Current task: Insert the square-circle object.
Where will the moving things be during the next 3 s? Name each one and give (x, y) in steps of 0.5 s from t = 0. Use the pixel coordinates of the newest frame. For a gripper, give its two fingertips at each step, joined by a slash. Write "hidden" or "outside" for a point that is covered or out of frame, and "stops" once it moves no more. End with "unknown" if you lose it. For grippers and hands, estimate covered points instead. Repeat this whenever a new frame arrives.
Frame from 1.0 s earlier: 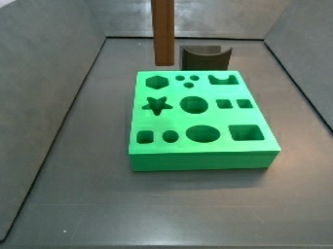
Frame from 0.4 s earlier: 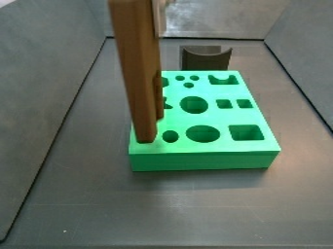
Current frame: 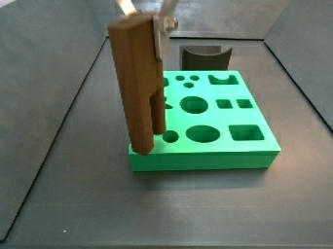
brown square-circle peg: (139, 81) (156, 86) (155, 67) (154, 74) (153, 88) (148, 95) (143, 106)
green shape-sorting board: (201, 121) (201, 121) (201, 121) (201, 121) (201, 121) (199, 121) (193, 123)
gripper: (165, 56)/(137, 52) (180, 66)/(157, 58) (178, 51)/(162, 41) (170, 56)/(164, 43) (171, 79)/(170, 64) (155, 86)/(156, 71) (152, 98)/(154, 81)

